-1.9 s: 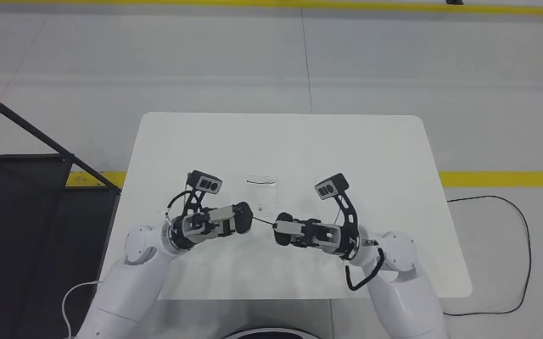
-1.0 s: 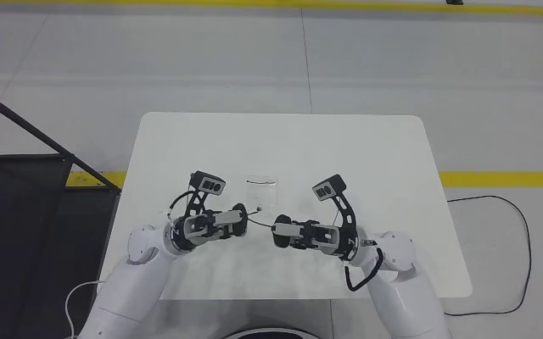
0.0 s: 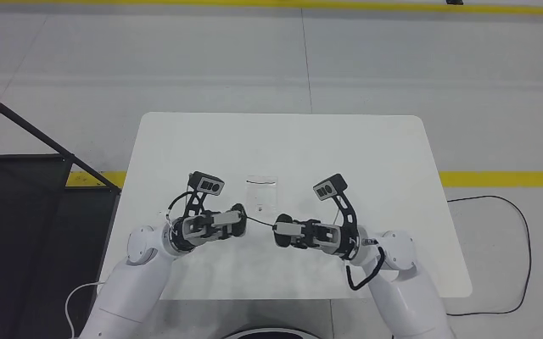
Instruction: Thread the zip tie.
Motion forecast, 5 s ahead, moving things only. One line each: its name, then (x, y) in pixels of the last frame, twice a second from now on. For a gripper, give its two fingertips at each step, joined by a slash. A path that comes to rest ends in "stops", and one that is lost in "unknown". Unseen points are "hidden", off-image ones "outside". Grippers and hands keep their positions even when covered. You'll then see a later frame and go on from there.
black zip tie: (260, 221) (264, 222) (294, 220) (311, 221) (286, 212) (271, 204) stops
black zip tie: (237, 216) (238, 215) (249, 215) (267, 214) (260, 194) (258, 181) (263, 178) (267, 178) (268, 179) (269, 181) (275, 177)
robot's left gripper: (249, 215)/(239, 213) (243, 214)/(243, 214) (243, 213)/(243, 213) (244, 219)/(244, 219) (233, 199)/(214, 207) (192, 183)/(167, 200) stops
robot's right gripper: (274, 226)/(273, 226) (276, 226)/(276, 226) (306, 221)/(306, 222) (320, 225)/(319, 225) (301, 223)/(300, 222) (275, 208)/(276, 207) (275, 208)/(275, 208) (270, 210)/(270, 209) (269, 206)/(270, 206) (266, 205)/(266, 204) (258, 211)/(272, 200)

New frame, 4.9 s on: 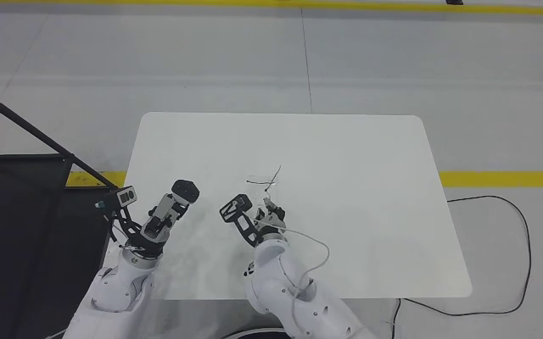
black zip tie: (271, 201) (269, 201) (273, 201) (269, 208) (266, 212) stops
black zip tie: (275, 177) (275, 178) (285, 185) (284, 193) (283, 197) stops
robot's right gripper: (258, 211)/(272, 200) (254, 215)/(271, 201) (243, 228)/(274, 198) (239, 225)/(273, 196) (256, 233)/(291, 207) (259, 226)/(287, 203) (257, 219)/(281, 200) (264, 218)/(282, 203) stops

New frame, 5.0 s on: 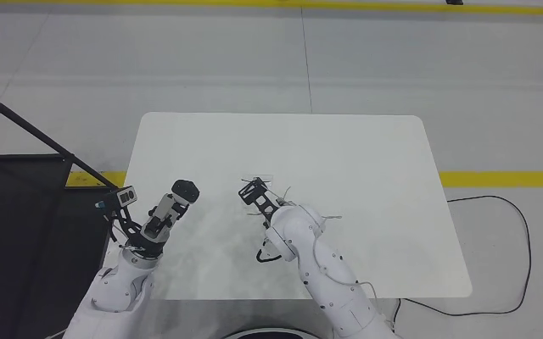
robot's left gripper: (191, 183)/(167, 200) (191, 183)/(167, 200) (191, 183)/(167, 200) (194, 176)/(174, 186) (194, 177)/(171, 190) (195, 178)/(167, 194) stops
robot's right gripper: (266, 219)/(283, 204) (266, 219)/(283, 204) (265, 219)/(284, 204) (262, 215)/(301, 189) (262, 218)/(300, 190) (267, 217)/(291, 198) (269, 214)/(284, 201) (275, 210)/(279, 207) (279, 210)/(279, 209) (272, 216)/(285, 205) (273, 215)/(283, 206)

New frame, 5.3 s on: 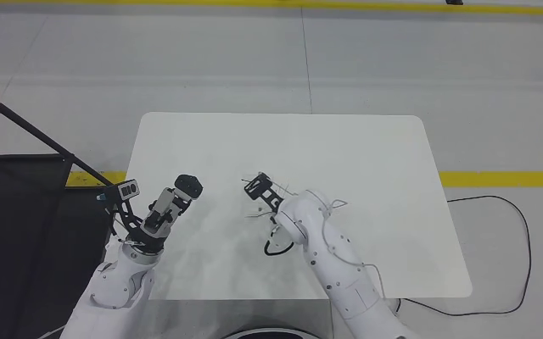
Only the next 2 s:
black zip tie: (265, 214) (266, 211) (263, 206) (256, 202) (251, 198)
robot's left gripper: (195, 178)/(167, 194) (195, 178)/(167, 194) (190, 174)/(160, 189) (169, 169)/(131, 185) (173, 169)/(137, 186)
robot's right gripper: (278, 210)/(279, 210) (282, 207)/(282, 207) (271, 200)/(271, 199) (259, 189)/(259, 189) (259, 196)/(267, 188)

